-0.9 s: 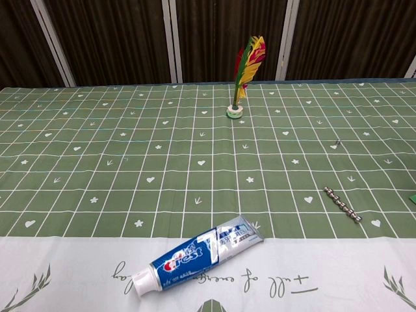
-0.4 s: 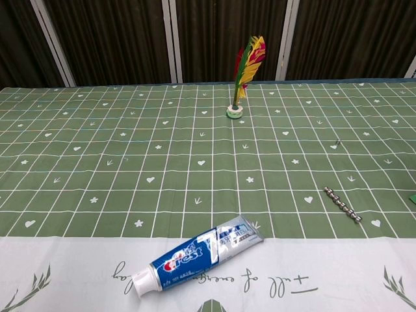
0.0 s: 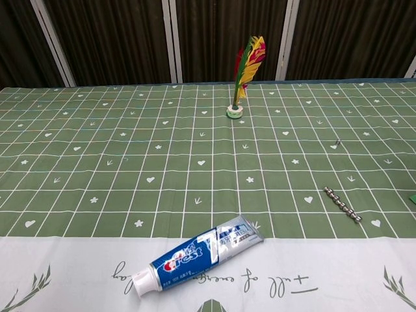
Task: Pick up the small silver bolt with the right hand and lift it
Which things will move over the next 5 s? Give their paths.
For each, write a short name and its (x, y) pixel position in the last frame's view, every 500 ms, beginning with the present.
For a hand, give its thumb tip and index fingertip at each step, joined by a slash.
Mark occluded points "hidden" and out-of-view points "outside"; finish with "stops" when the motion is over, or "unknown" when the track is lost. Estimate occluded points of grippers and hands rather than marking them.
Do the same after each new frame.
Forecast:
right robot hand: outside (410, 162)/(389, 76) (361, 192)/(351, 117) (351, 214)/(343, 142) (348, 218)/(341, 147) (350, 217)/(345, 149) (356, 212)/(352, 145) (355, 204)/(349, 143) (340, 196)/(335, 152) (322, 195)/(321, 172) (321, 196)/(319, 180)

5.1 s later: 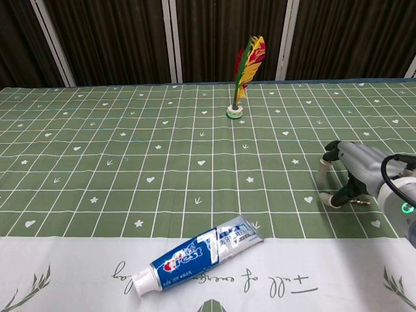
silver metal bead chain: (345, 199) (345, 199) (344, 196) (338, 188) (337, 164) (330, 137) (323, 123) (326, 108) (330, 109) (335, 115) (339, 118)
right robot hand: (320, 196)/(318, 181) (322, 198)/(322, 187) (323, 196)/(323, 190) (318, 186)/(318, 180) (319, 156)/(320, 150) (320, 122)/(320, 118) (317, 106)/(317, 103) (321, 93)/(321, 90) (327, 94)/(326, 91) (331, 100)/(330, 98) (334, 103)/(333, 100)

